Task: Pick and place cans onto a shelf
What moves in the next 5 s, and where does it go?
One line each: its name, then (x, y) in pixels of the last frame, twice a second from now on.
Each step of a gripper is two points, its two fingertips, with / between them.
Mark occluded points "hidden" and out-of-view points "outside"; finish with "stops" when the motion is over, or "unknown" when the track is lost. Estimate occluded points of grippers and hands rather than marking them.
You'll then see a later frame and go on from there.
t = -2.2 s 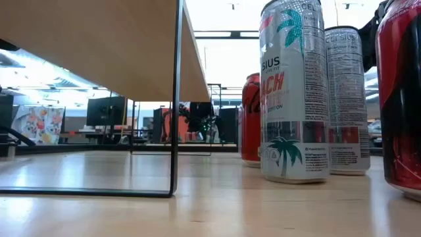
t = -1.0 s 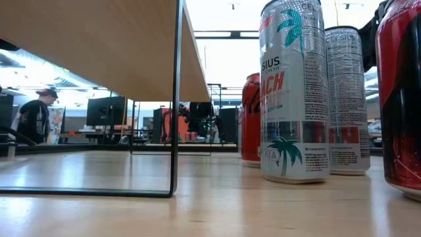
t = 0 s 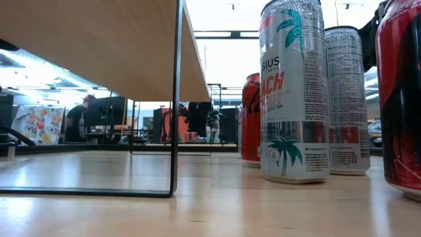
robot's left gripper: outside outside outside (104, 3)/outside (107, 4)/outside (106, 0)/outside (114, 6)/outside outside outside outside outside
robot's right gripper: (322, 47)/(321, 58) (322, 47)/(321, 57) (337, 1)/(334, 29) outside/(344, 25) (346, 5)/(346, 33) (325, 3)/(326, 32) (296, 31)/(305, 49) (284, 67)/(292, 79) (283, 101)/(289, 106) (288, 122)/(290, 125) (284, 102)/(287, 107)

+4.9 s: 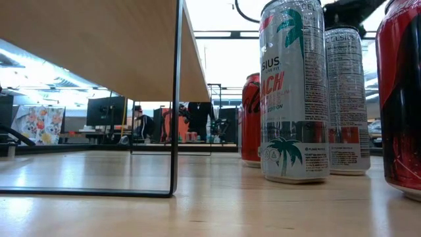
red soda can: hidden hidden (227, 47) (199, 50) (193, 59) (191, 62) (191, 62) (190, 62) hidden hidden hidden
robot's left gripper: outside outside outside outside (126, 1)/outside (126, 1)/outside (121, 14)/outside (122, 21)/(130, 4) (122, 22)/(129, 3) (116, 29)/(123, 12) (112, 33)/(118, 18)
robot's right gripper: (285, 110)/(287, 114) (263, 53)/(267, 63) (215, 31)/(219, 44) (186, 44)/(189, 56) (178, 47)/(184, 59) (192, 16)/(198, 31) (207, 55)/(212, 65) (195, 56)/(199, 61) (189, 66)/(191, 69) (172, 64)/(175, 68) (165, 57)/(169, 62)

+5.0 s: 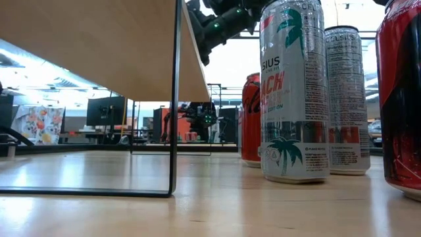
red soda can: hidden hidden hidden hidden hidden hidden (221, 47) (214, 50) (204, 51) (213, 29) (231, 2)
robot's left gripper: (112, 33)/(119, 17) (110, 34)/(116, 16) (112, 36)/(118, 21) (109, 31)/(109, 15) (107, 31)/(107, 14) (108, 30)/(107, 14) (110, 22)/outside (113, 1)/outside (113, 9)/outside (156, 12)/outside (205, 7)/outside
robot's right gripper: (166, 58)/(170, 63) (196, 53)/(199, 60) (250, 48)/(252, 67) (264, 68)/(273, 82) (275, 99)/(285, 108) (276, 109)/(282, 116) (238, 37)/(248, 53) (205, 36)/(214, 51) (197, 37)/(203, 52) (216, 5)/(214, 26) outside/(234, 2)

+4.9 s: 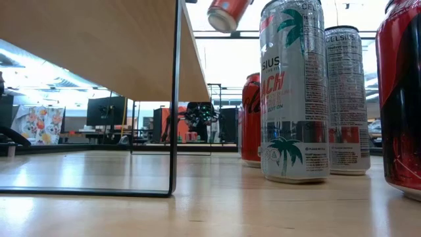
red soda can: (232, 2) (227, 3) (223, 4) (219, 6) (228, 1) hidden hidden (224, 0) (231, 1) (207, 21) (191, 53)
robot's left gripper: (199, 8)/outside (218, 27)/outside (219, 29)/(228, 8) (211, 37)/(221, 18) (223, 9)/outside outside outside (223, 1)/outside (199, 0)/outside outside outside
robot's right gripper: outside/(233, 2) outside outside outside outside outside outside outside outside (184, 6)/(189, 22) (168, 44)/(176, 57)

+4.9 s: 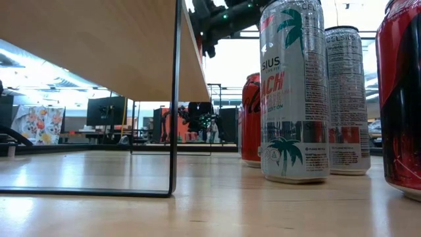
red soda can: (191, 53) hidden (187, 63) stops
robot's right gripper: (170, 40)/(177, 52) (168, 53)/(176, 65) (166, 36)/(175, 51) (174, 16)/(181, 32) (205, 16)/(209, 32) (234, 24)/(237, 41) (238, 43)/(244, 56) (241, 52)/(249, 63) (226, 43)/(232, 54) (228, 17)/(227, 31) (233, 35)/(233, 47)

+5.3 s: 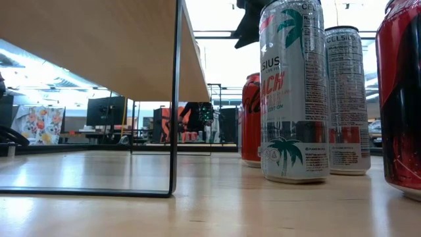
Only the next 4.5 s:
robot's left gripper: outside outside outside (140, 5)/outside (142, 10)/outside (142, 9)/outside (145, 9)/outside (143, 14)/outside (153, 10)/outside outside
robot's right gripper: (235, 36)/(236, 48) (243, 41)/(242, 53) (246, 56)/(243, 66) (250, 61)/(247, 69) (252, 56)/(248, 68) (249, 68)/(247, 79) (246, 66)/(247, 77) (245, 57)/(244, 68) (261, 58)/(257, 72) (256, 61)/(251, 75)

